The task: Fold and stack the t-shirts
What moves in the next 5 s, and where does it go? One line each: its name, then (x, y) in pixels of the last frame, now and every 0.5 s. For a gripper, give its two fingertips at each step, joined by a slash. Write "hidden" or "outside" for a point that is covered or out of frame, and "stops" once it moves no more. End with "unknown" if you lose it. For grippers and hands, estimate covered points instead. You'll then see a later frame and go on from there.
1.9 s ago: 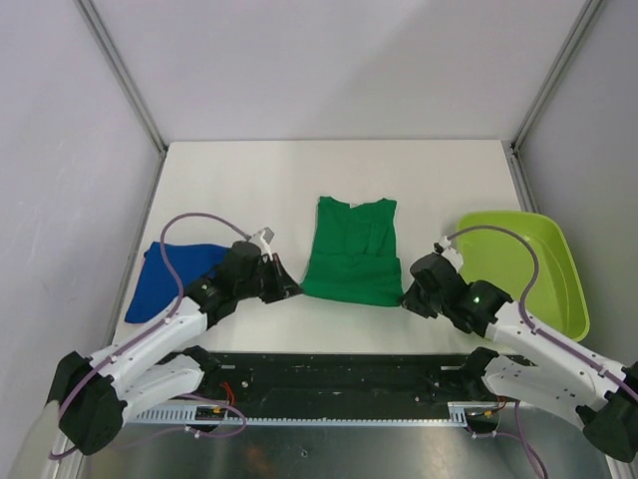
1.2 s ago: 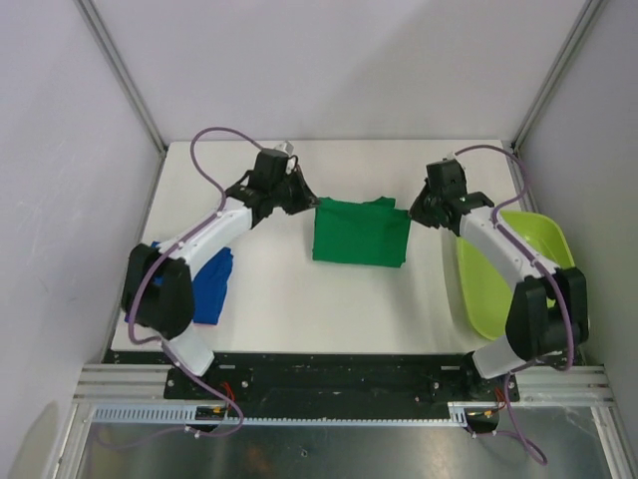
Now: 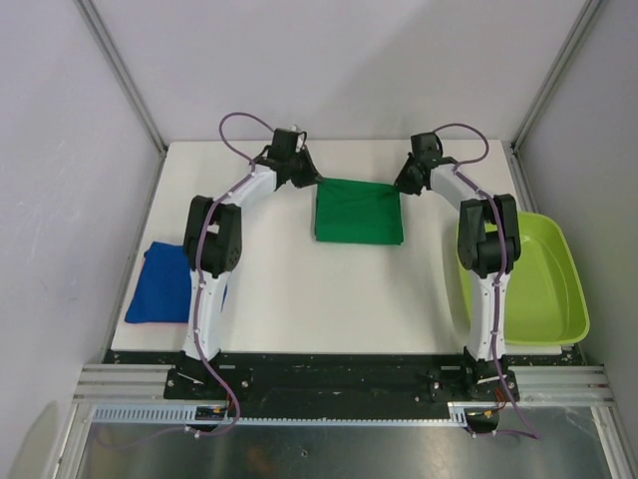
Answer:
robot's left gripper: (322, 180)/(322, 180) (311, 179)/(314, 177) (310, 214)/(311, 213) (277, 213)/(278, 212) (236, 223)/(241, 218) (214, 235)/(227, 227) (236, 247)/(250, 248) (228, 252)/(240, 255) (221, 258)/(233, 262) (221, 261)/(221, 261) (225, 258)/(225, 258)
robot's right gripper: (397, 189)/(398, 189) (395, 173)/(403, 177) (351, 222)/(356, 223) (346, 232)/(351, 233) (342, 224)/(353, 225) (336, 207)/(351, 209) (344, 213)/(359, 217) (353, 218)/(368, 222) (353, 221)/(367, 225) (355, 219)/(369, 223) (361, 218)/(375, 222)

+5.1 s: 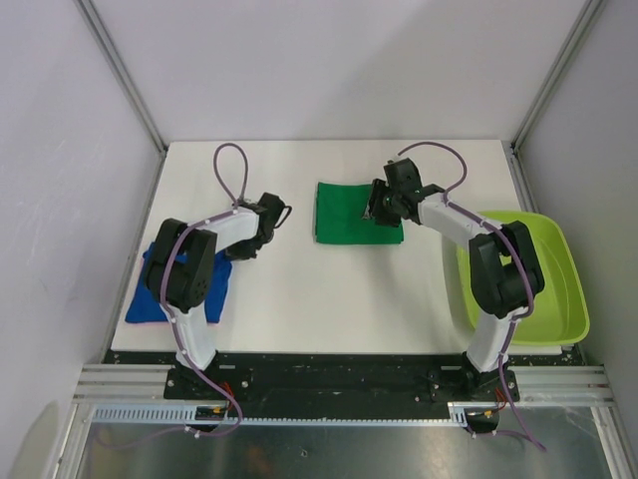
blue folded t-shirt: (179, 284) (197, 275) (223, 260) (246, 247) (250, 244) stops
pink folded t-shirt: (179, 287) (196, 279) (222, 265) (244, 252) (248, 249) stops
robot's left gripper: (227, 258)/(227, 258) (242, 251)/(242, 251) (267, 236)/(267, 236) (289, 221)/(289, 221) (292, 211)/(311, 212) (311, 208)/(326, 208) (315, 226)/(330, 225) (313, 236)/(327, 234) (314, 240)/(328, 237) (322, 239)/(323, 239) (323, 228)/(323, 228)
robot's right gripper: (362, 218)/(376, 222) (367, 217)/(381, 222) (375, 215)/(388, 221) (385, 214)/(399, 220) (399, 199)/(416, 206) (391, 186)/(408, 192) (386, 190)/(401, 195) (380, 194)/(392, 197) (386, 197)/(389, 198) stops

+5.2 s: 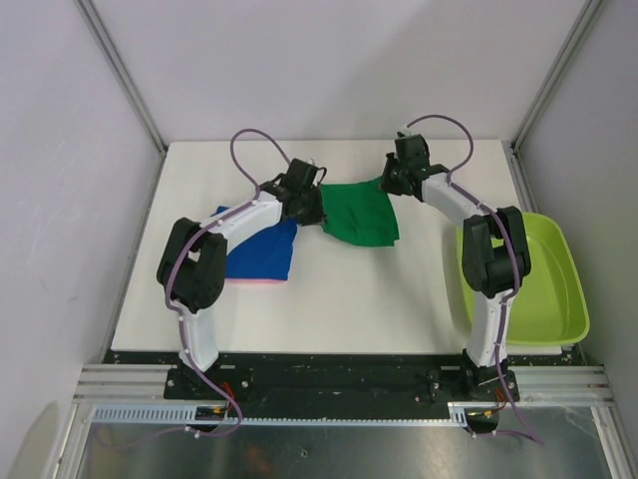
green t-shirt: (359, 213) (353, 203) (312, 205) (269, 225) (248, 230) (245, 237) (244, 241) stops
robot's left gripper: (324, 221)/(324, 221) (320, 206)/(320, 206) (268, 211)/(268, 211) (220, 235)/(220, 235) (203, 244)/(203, 244) (199, 256)/(199, 256) (197, 264)/(197, 264) (186, 269)/(197, 260) (185, 243)/(189, 241) (204, 263)/(204, 263) (201, 267)/(201, 267)
robot's right gripper: (380, 188)/(382, 188) (380, 180)/(382, 181) (344, 179)/(346, 180) (292, 198)/(294, 199) (274, 202)/(276, 203) (269, 208)/(271, 208) (275, 212)/(277, 213) (274, 210)/(287, 212) (291, 201)/(305, 203) (271, 215)/(282, 217) (283, 233)/(292, 234)

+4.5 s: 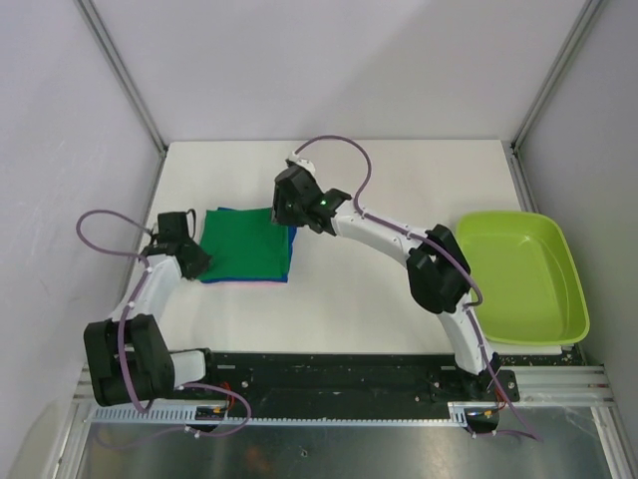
green t-shirt: (245, 245) (246, 244) (246, 243) (246, 243) (246, 243) (236, 247) (215, 254) (193, 262) (180, 266) (174, 268) (174, 268)
blue folded t-shirt: (250, 244) (250, 244) (250, 244) (250, 244) (250, 244) (241, 248) (220, 255) (198, 263) (186, 266) (180, 268) (180, 268)
pink folded t-shirt: (248, 249) (248, 249) (248, 249) (248, 249) (248, 249) (239, 252) (219, 258) (197, 266) (185, 269) (179, 271) (179, 271)
robot's left gripper: (205, 268)/(205, 268) (201, 265)/(201, 264) (234, 229)/(238, 227) (298, 231)/(314, 231) (305, 240)/(322, 242) (288, 241)/(305, 241) (262, 250)/(278, 249) (241, 259)/(257, 256) (231, 262)/(247, 258) (229, 266)/(246, 264) (238, 242)/(255, 240)
robot's right gripper: (272, 218)/(283, 219) (284, 233)/(293, 234) (297, 215)/(308, 217) (349, 208)/(360, 212) (379, 204)/(391, 209) (384, 212)/(395, 217) stops

